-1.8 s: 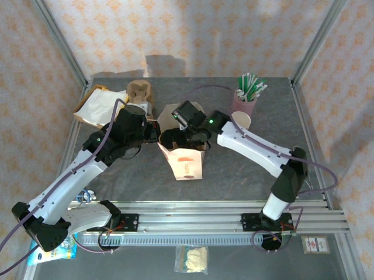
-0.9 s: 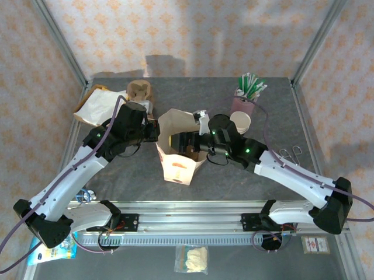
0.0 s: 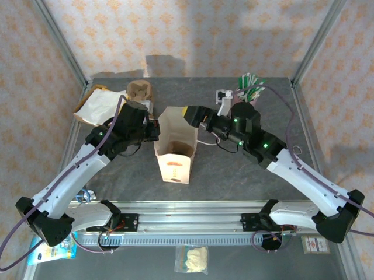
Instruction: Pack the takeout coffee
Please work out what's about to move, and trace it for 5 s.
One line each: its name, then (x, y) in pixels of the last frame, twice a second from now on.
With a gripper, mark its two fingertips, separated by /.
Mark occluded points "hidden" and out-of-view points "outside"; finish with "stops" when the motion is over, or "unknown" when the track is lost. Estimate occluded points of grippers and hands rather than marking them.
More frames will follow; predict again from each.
green wrapped straw: (241, 90) (241, 90) hidden (241, 90) (241, 90) (241, 90) (241, 90) (241, 91) (241, 92) (244, 92) (244, 83)
robot's left gripper: (157, 128)/(157, 128) (153, 126)/(164, 124) (132, 85)/(152, 80) (91, 85)/(107, 71) (107, 92)/(121, 79) (114, 90)/(129, 80) (115, 90)/(131, 80) stops
robot's right gripper: (184, 110)/(199, 113) (194, 112)/(212, 118) (207, 93)/(226, 103) (228, 72)/(246, 82) (245, 79)/(258, 87) (245, 74)/(254, 79) (245, 81)/(253, 86) (246, 83)/(251, 86) (249, 83)/(253, 85) (251, 82)/(251, 82) (259, 63)/(260, 63)

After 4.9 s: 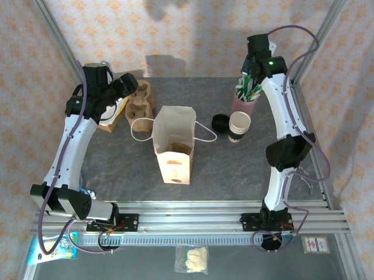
green wrapped straw: (245, 85) (238, 73) (210, 96) (180, 119) (177, 128) (182, 134) stops
robot's left gripper: (117, 91)/(132, 81) (102, 86)/(119, 75) (83, 110)/(100, 95) (89, 114)/(106, 101) (92, 115)/(110, 101) (98, 124)/(113, 110) (102, 127)/(107, 111) (105, 124)/(106, 111) (106, 126)/(106, 116) (105, 121)/(105, 118) (105, 123)/(105, 115)
robot's right gripper: (256, 68)/(256, 69) (272, 51)/(272, 51) (228, 88)/(228, 88) (190, 100)/(190, 100) (174, 100)/(185, 97) (193, 83)/(207, 81) (201, 89)/(215, 88) (200, 90)/(214, 88) stops

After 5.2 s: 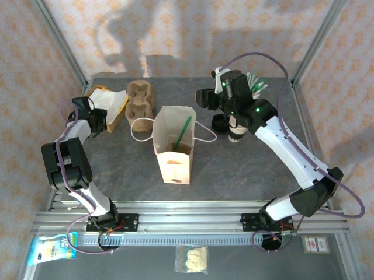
robot's left gripper: (105, 123)/(105, 115) (106, 125)/(106, 117) (106, 122)/(106, 118) (106, 129)/(107, 118) (106, 129)/(107, 118) (107, 125)/(107, 118) (107, 121)/(107, 121) (98, 104)/(98, 104) (92, 102)/(92, 101) (101, 129)/(101, 129) (101, 136)/(103, 127)
robot's right gripper: (200, 94)/(213, 92) (200, 94)/(214, 92) (200, 93)/(213, 92) (200, 94)/(213, 92) (201, 93)/(214, 92) (200, 94)/(214, 92) (201, 94)/(214, 92) (204, 86)/(218, 84) (207, 81)/(221, 79) (206, 78)/(221, 76) (206, 77)/(221, 75)

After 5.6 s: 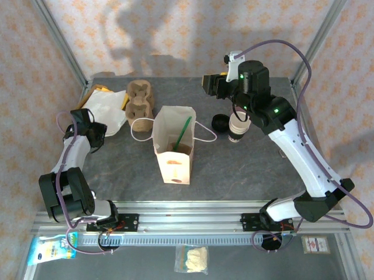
white paper napkin: (105, 113) (101, 112) (95, 111) (98, 99) (106, 91) (121, 91) (136, 90) (152, 88) (174, 79) (182, 83) (176, 84)
robot's left gripper: (102, 137)/(103, 130) (101, 132)/(101, 132) (81, 97)/(81, 97) (73, 76)/(73, 75) (108, 66)/(108, 66) (138, 73)/(138, 73) (139, 73)/(139, 73) (138, 72)/(144, 70) (100, 71)/(115, 66) (135, 86)/(154, 89) (136, 88)/(156, 114)
robot's right gripper: (206, 77)/(221, 75) (207, 77)/(222, 75) (212, 76)/(228, 70) (190, 103)/(197, 82) (151, 103)/(156, 78) (140, 87)/(147, 63) (148, 92)/(154, 80) (162, 88)/(162, 88) (194, 81)/(194, 81) (194, 83)/(194, 83) (187, 82)/(187, 82)

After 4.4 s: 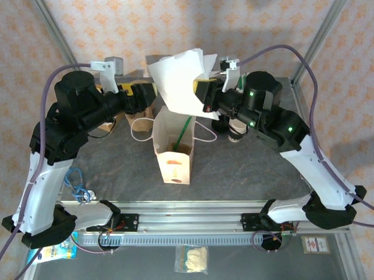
white paper napkin: (183, 83) (177, 82) (174, 95) (179, 95) (184, 97) (188, 99) (188, 100) (182, 101) (180, 102) (181, 105) (182, 108)
robot's left gripper: (136, 85)/(153, 85) (133, 89)/(155, 112) (163, 90)/(178, 118) (162, 85)/(178, 105) (168, 88)/(184, 109) (178, 98)/(181, 102) (175, 108)/(175, 108) (172, 107)/(173, 107) (170, 106)/(171, 106) (175, 113)/(175, 113) (173, 113)/(174, 113)
robot's right gripper: (195, 82)/(195, 82) (188, 78)/(188, 78) (181, 90)/(181, 90) (181, 91)/(181, 91) (181, 88)/(181, 88) (183, 89)/(183, 89) (197, 76)/(204, 76) (209, 72)/(216, 72) (208, 71)/(215, 72) (206, 73)/(213, 73) (205, 73)/(212, 73)

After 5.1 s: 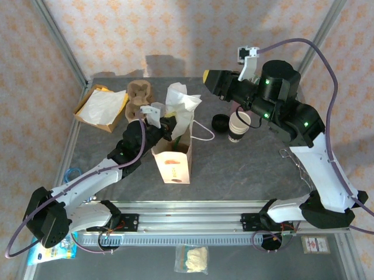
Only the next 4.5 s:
white paper napkin: (182, 108) (179, 127) (178, 133) stops
robot's left gripper: (174, 113)/(175, 113) (169, 111)/(181, 116) (164, 101)/(181, 108) (112, 54)/(142, 54) (78, 137)/(98, 123) (96, 145)/(115, 137) (106, 133)/(126, 129) (106, 130)/(126, 126) stops
robot's right gripper: (205, 73)/(212, 73) (205, 76)/(212, 76) (207, 74)/(214, 74) (213, 85)/(222, 88) (271, 118)/(278, 126) (262, 139)/(275, 145) (255, 130)/(272, 135) (255, 127)/(275, 132) stops

